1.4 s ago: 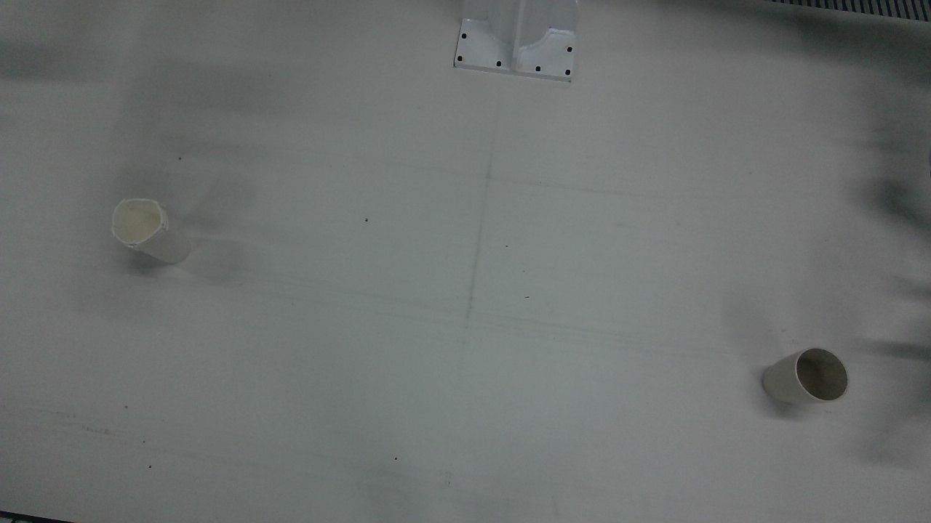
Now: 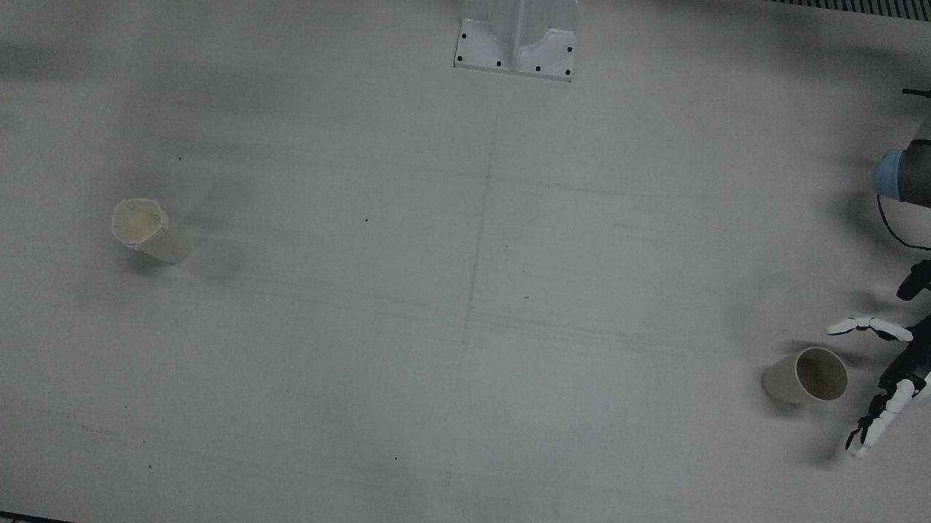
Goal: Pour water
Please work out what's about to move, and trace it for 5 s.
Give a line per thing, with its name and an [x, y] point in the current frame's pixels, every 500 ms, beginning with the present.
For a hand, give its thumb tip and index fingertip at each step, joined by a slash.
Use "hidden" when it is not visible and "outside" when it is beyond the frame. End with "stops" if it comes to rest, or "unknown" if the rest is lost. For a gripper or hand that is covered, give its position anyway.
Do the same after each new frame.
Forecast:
white paper cup with dented rim: [150, 231] [150, 231] [150, 231] [150, 231] [150, 231] [150, 231] [150, 231] [150, 231] [150, 231] [139, 220] [114, 196]
beige paper cup with round rim: [804, 378] [800, 377] [795, 377] [792, 376] [795, 376] [801, 374] [813, 369] [824, 364] [840, 359] [846, 356] [838, 357]
left robot hand: outside outside outside outside outside outside outside [125, 180]/[64, 286] [161, 196]/[108, 285] [178, 200]/[134, 271] [161, 184]/[126, 240]
right robot hand: [828, 331]/[848, 446] [805, 333]/[821, 442] [781, 336]/[794, 438] [765, 339]/[776, 427] [766, 345]/[777, 399] [773, 347]/[785, 383] [786, 342]/[800, 380] [799, 338]/[815, 377] [814, 333]/[832, 372] [820, 330]/[838, 369] [812, 330]/[830, 370]

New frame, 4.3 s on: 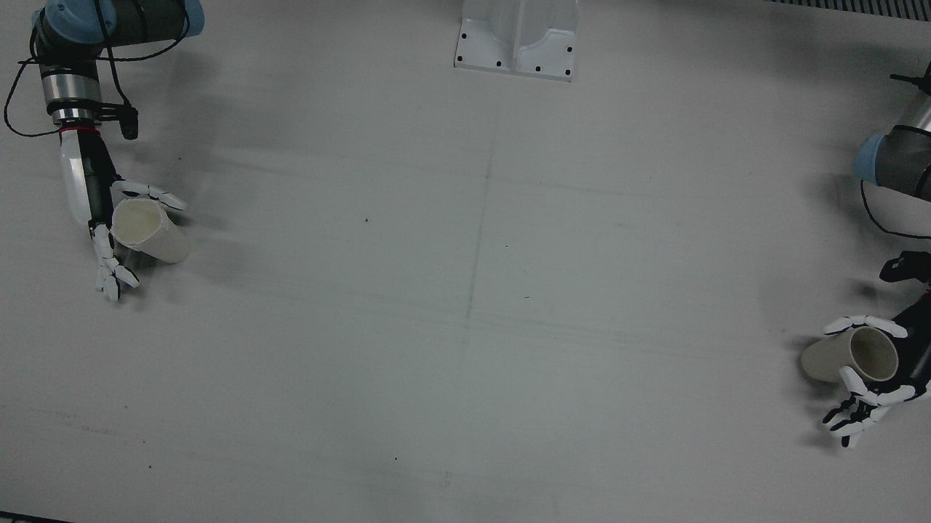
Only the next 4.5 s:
white paper cup with dented rim: [150, 231] [125, 207] [100, 183] [134, 176] [305, 209] [476, 242] [506, 252] [442, 245] hidden hidden
beige paper cup with round rim: [850, 356] [841, 356] [833, 357] [806, 352] [735, 334] [664, 317] [635, 309] [633, 308] [681, 317] [765, 333]
left robot hand: [186, 208]/[138, 285] [169, 191]/[130, 254] [152, 174]/[121, 223] [183, 172]/[164, 217] [329, 201]/[326, 266] [474, 231]/[489, 315] [496, 241]/[514, 323] [436, 238]/[447, 303] outside outside
right robot hand: [823, 330]/[842, 369] [815, 330]/[834, 370] [807, 330]/[825, 370] [781, 324]/[796, 364] [711, 306]/[719, 344] [642, 288]/[642, 323] [613, 280]/[611, 315] [613, 278]/[610, 314] [659, 287]/[661, 324] [740, 302]/[751, 343]

